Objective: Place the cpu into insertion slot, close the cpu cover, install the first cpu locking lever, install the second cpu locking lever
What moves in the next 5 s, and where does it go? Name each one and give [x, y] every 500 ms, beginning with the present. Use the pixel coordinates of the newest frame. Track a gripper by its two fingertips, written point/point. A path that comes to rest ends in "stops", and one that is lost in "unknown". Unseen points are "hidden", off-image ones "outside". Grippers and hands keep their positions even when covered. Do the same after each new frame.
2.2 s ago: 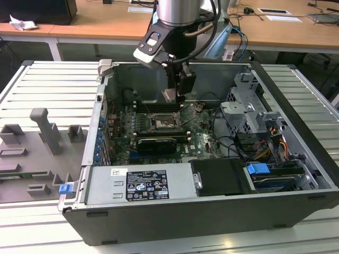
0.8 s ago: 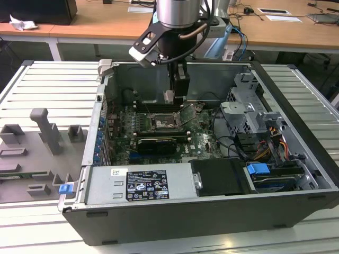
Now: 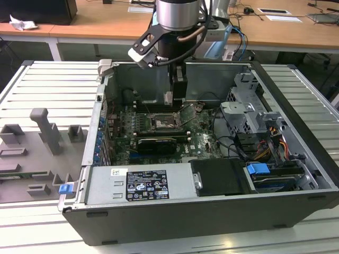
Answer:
silver CPU chip: [174, 98] [174, 100] [174, 101] [174, 102] [174, 104] [173, 105] [173, 107] [173, 108] stops
gripper: [176, 108]/[175, 96] [176, 110]/[174, 98] [175, 111]/[175, 99] [174, 112]/[176, 101] [174, 114]/[176, 102] [173, 115]/[176, 104] [174, 116]/[176, 104] [174, 117]/[175, 105] stops

